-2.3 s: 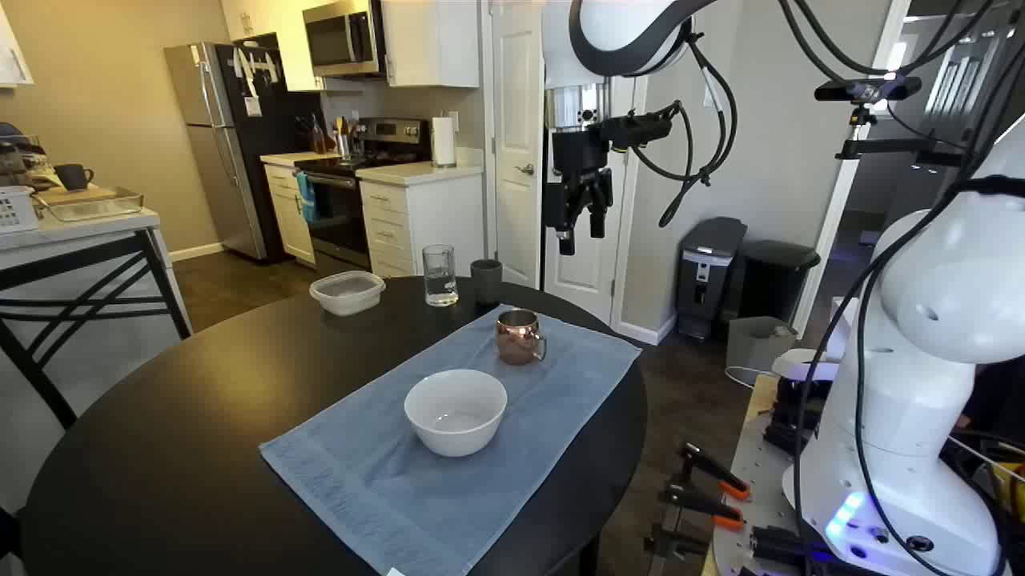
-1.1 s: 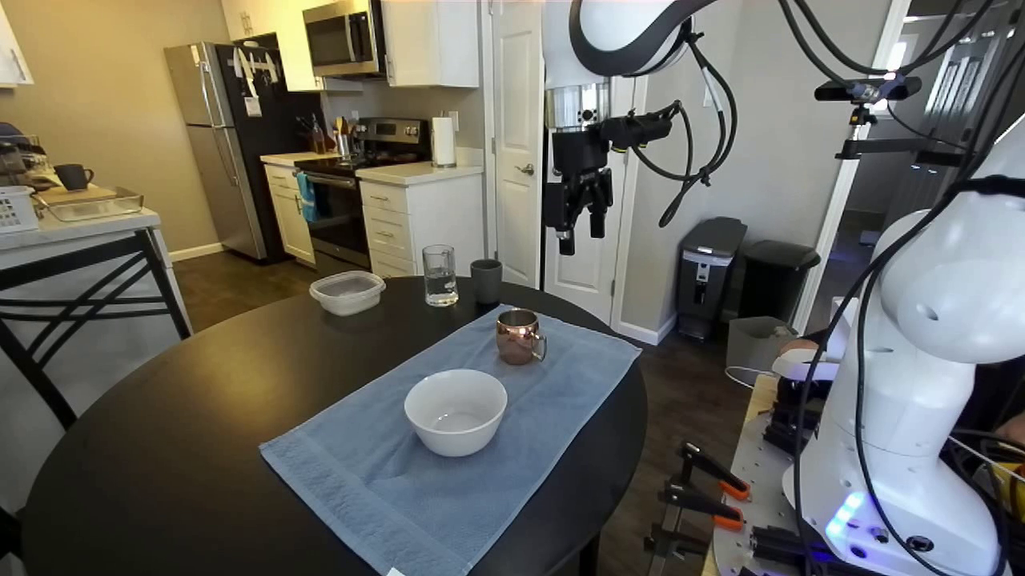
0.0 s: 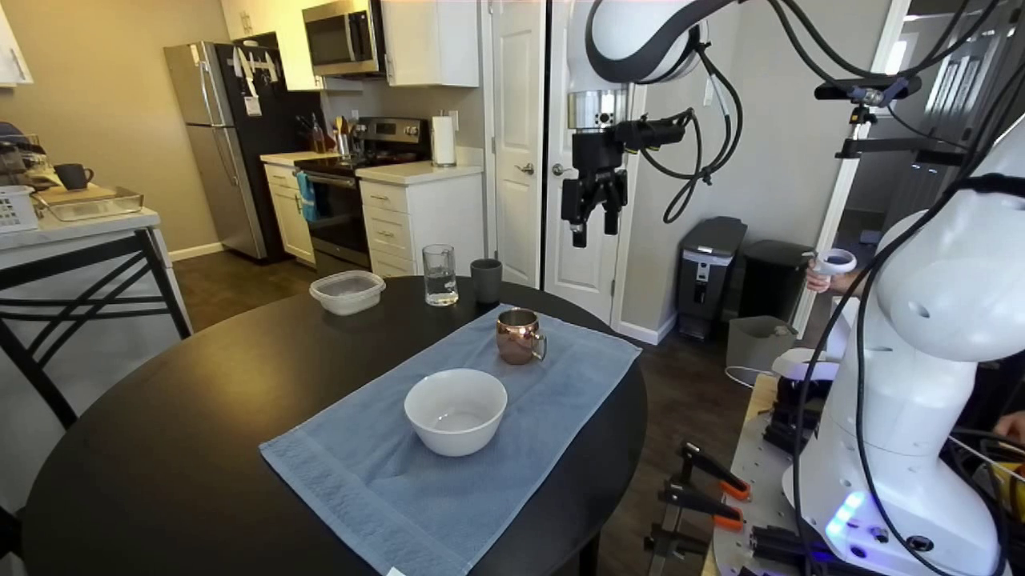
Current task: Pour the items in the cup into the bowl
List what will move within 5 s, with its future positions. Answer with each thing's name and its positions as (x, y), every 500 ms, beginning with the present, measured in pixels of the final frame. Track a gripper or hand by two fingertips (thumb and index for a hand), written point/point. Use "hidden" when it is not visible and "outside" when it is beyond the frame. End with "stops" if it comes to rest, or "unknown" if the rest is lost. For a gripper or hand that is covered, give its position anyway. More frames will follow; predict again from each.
human hand on the left: (822, 261)/(807, 269) (843, 250)/(830, 258) (864, 240)/(852, 246) (866, 249)/(854, 257) outside outside outside outside outside outside outside
gripper: (610, 235)/(580, 247) (626, 244)/(600, 252) (598, 257)/(574, 269) (597, 258)/(573, 270) (586, 310)/(566, 326) (569, 330)/(552, 349) (551, 344)/(533, 363) (547, 343)/(524, 356) (558, 335)/(533, 347) (559, 341)/(543, 349) (556, 347)/(544, 354)

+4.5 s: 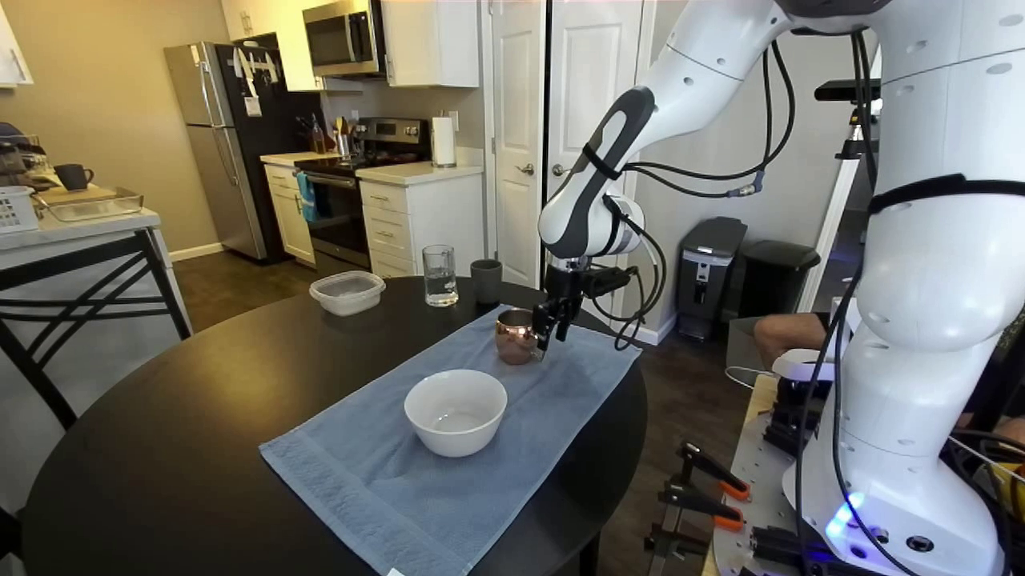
copper mug: (517, 336) (519, 336) (520, 334) (520, 332) (518, 323) (514, 308) (516, 309) (517, 313) (518, 314) (519, 315) (489, 310)
gripper: (560, 340)/(542, 349) (556, 347)/(545, 353) (553, 350)/(543, 357) (545, 350)/(544, 351) (544, 349)/(543, 350) (537, 321)/(537, 322) (549, 323)/(549, 324) (546, 334)/(547, 334) (554, 333)/(555, 333) (554, 333)/(555, 333) (536, 347)/(537, 347)

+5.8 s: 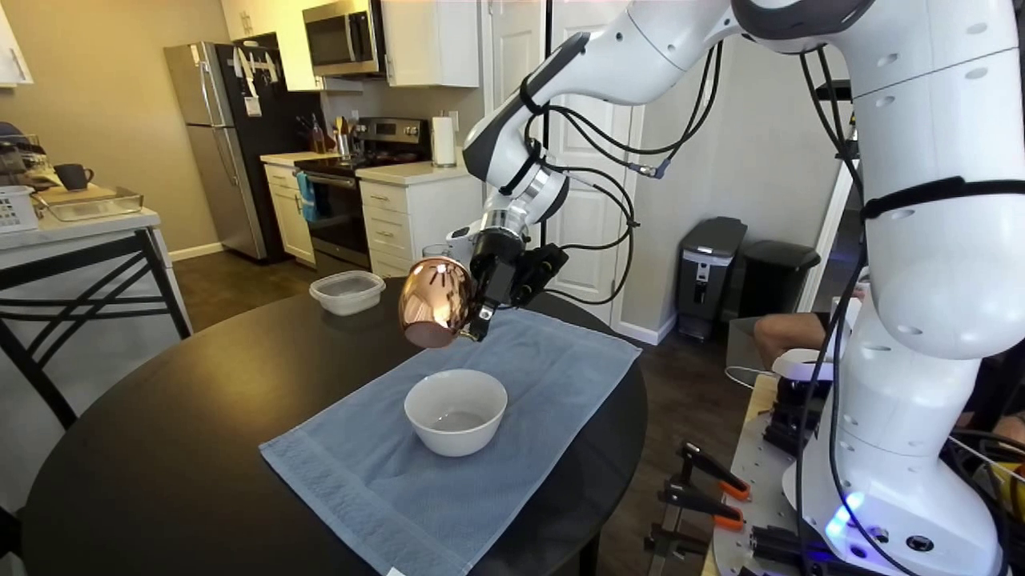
copper mug: (437, 301) (437, 294) (462, 249) (459, 247) (435, 261) (439, 240) (454, 249) (471, 260) (494, 275) (518, 290) (535, 299)
gripper: (477, 339)/(479, 337) (487, 336)/(490, 332) (524, 268)/(525, 262) (517, 267)/(518, 261) (485, 269)/(486, 264) (495, 241)/(497, 237) (501, 253)/(502, 249) (526, 265)/(526, 260) (545, 256)/(544, 250) (569, 286)/(569, 282) (588, 287)/(588, 285)

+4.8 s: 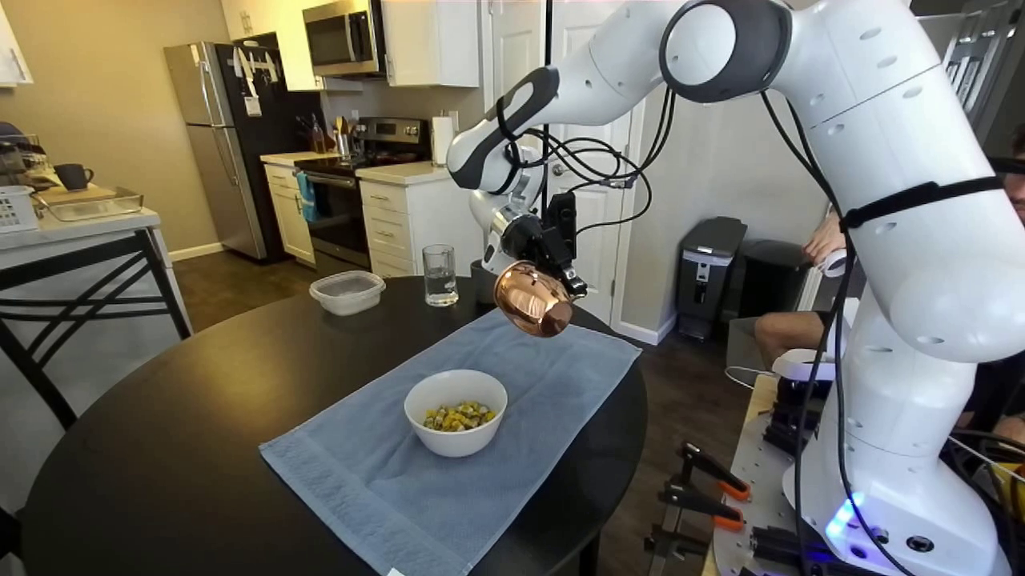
copper mug: (533, 299) (538, 299) (543, 299) (517, 287) (476, 302) (443, 319) (467, 324) (495, 329) (501, 339) (505, 346) (505, 347)
human hand on the left: (820, 256)/(804, 256) (806, 262)/(794, 258) (791, 267)/(783, 261) (797, 264)/(783, 259) (836, 266)/(818, 269) (831, 272)/(814, 273) (824, 273)/(808, 273) (817, 275)/(801, 272) (818, 271)/(802, 273) (824, 262)/(808, 267) (838, 246)/(820, 253)
gripper: (583, 294)/(582, 291) (590, 279)/(590, 278) (575, 283)/(576, 282) (548, 274)/(549, 275) (509, 300)/(510, 301) (475, 329)/(475, 330) (502, 352)/(502, 353) (527, 339)/(527, 340) (531, 341)/(533, 345) (532, 343)/(535, 352) (542, 339)/(551, 332)

